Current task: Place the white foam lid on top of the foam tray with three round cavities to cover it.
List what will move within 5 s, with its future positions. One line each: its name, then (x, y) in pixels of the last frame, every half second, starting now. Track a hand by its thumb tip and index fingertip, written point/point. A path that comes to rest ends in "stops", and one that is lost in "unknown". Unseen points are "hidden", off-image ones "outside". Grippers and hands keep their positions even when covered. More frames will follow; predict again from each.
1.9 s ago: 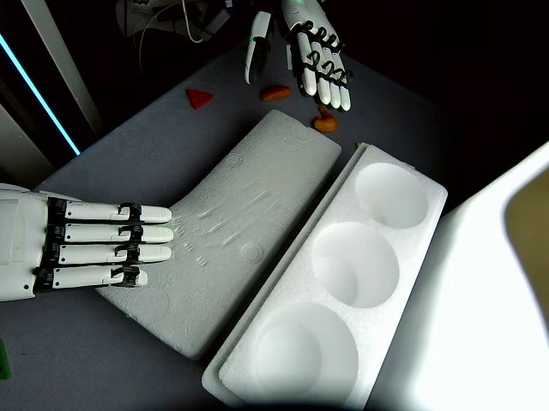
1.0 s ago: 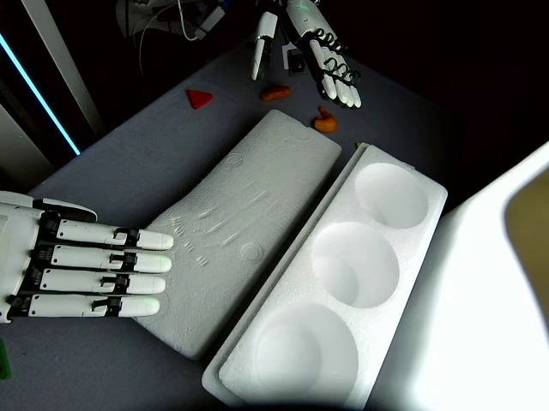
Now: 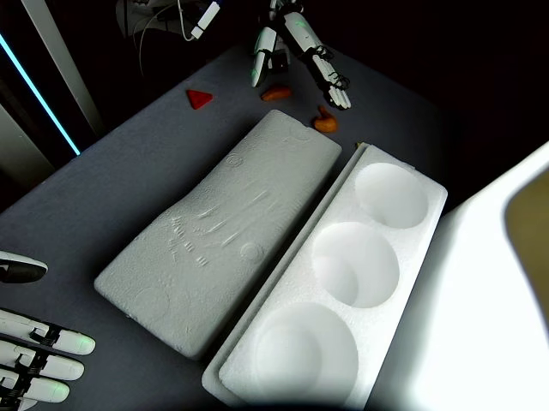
white foam lid: (221, 231) (221, 231) (221, 231) (222, 231) (225, 230) (227, 230) (224, 228) (212, 224) (199, 210) (234, 229) (276, 250)
left robot hand: (47, 269)/(94, 346) (58, 275)/(113, 346) (71, 280)/(130, 347) (85, 281)/(144, 348) (96, 279)/(155, 345) (107, 277)/(166, 343) (105, 276)/(164, 341) (89, 269)/(146, 338) (53, 249)/(116, 331) (93, 271)/(156, 368) (139, 296)/(198, 394)
right robot hand: (254, 86)/(338, 105) (252, 97)/(330, 120) (251, 106)/(325, 132) (252, 112)/(326, 138) (254, 116)/(329, 140) (257, 121)/(332, 141) (256, 119)/(329, 137) (250, 108)/(323, 126) (249, 77)/(330, 92) (276, 83)/(363, 91) (305, 100)/(393, 103)

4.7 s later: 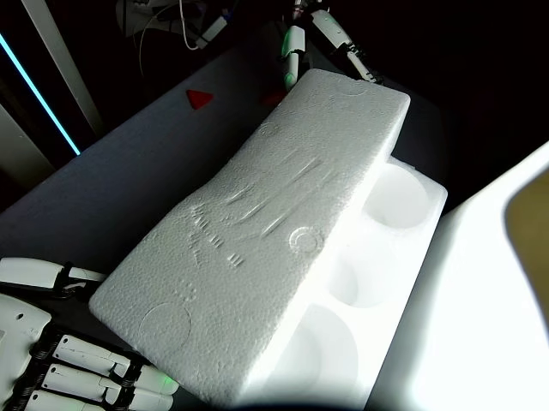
white foam lid: (251, 241) (292, 256) (333, 271) (344, 278) (351, 282) (339, 277) (336, 275) stops
left robot hand: (116, 283)/(178, 387) (154, 304)/(211, 399) (192, 326)/(243, 409) (204, 338)/(252, 409) (210, 344)/(258, 409) (199, 331)/(248, 409) (196, 329)/(246, 409) (192, 329)/(243, 409) (189, 331)/(241, 409) (181, 335)/(236, 409) (182, 336)/(237, 409)
right robot hand: (289, 89)/(377, 94) (316, 107)/(404, 109) (343, 126)/(431, 123) (347, 132)/(436, 126) (348, 136)/(438, 128) (339, 134)/(429, 126) (338, 133)/(428, 125) (342, 127)/(433, 123) (347, 127)/(442, 125) (348, 125)/(443, 124) (352, 127)/(448, 127)

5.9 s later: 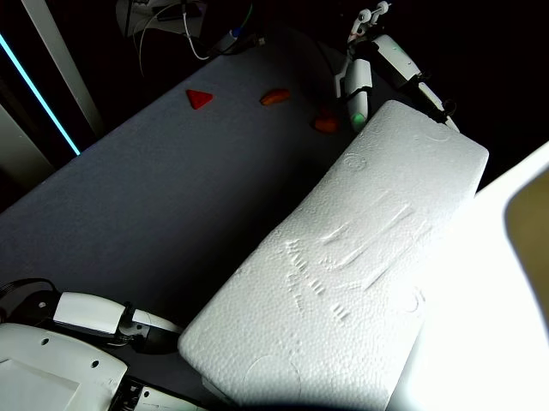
white foam lid: (345, 274) (349, 277) (354, 282) (363, 288) (362, 288) (354, 285) (355, 286) (355, 287) (357, 288) stops
left robot hand: (189, 338)/(241, 409) (193, 341)/(244, 409) (190, 350)/(242, 409) (205, 354)/(253, 409) (201, 361)/(247, 409) (185, 369)/(230, 409) (188, 367)/(233, 409) (190, 365)/(235, 409) (192, 364)/(237, 409) (189, 364)/(235, 409) (184, 365)/(230, 409)
right robot hand: (359, 132)/(459, 133) (360, 140)/(453, 132) (361, 141)/(452, 134) (364, 142)/(455, 135) (362, 141)/(452, 134) (356, 140)/(445, 131) (355, 138)/(445, 131) (355, 137)/(444, 132) (355, 135)/(445, 133) (361, 135)/(453, 136) (358, 134)/(447, 134)

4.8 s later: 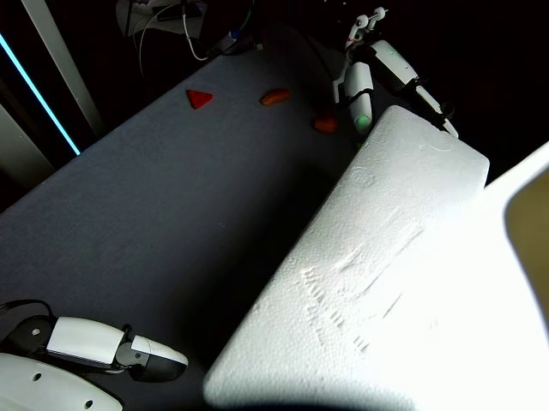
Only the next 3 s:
left robot hand: (188, 364)/(234, 409) (178, 366)/(225, 409) (152, 335)/(206, 409) (128, 304)/(195, 365) (104, 272)/(184, 319) (115, 222)/(195, 251) (125, 172)/(206, 183)
right robot hand: (364, 134)/(457, 138) (348, 134)/(432, 128) (336, 106)/(435, 115) (317, 90)/(421, 104) (298, 74)/(407, 93) (263, 84)/(346, 113) (227, 93)/(286, 132)

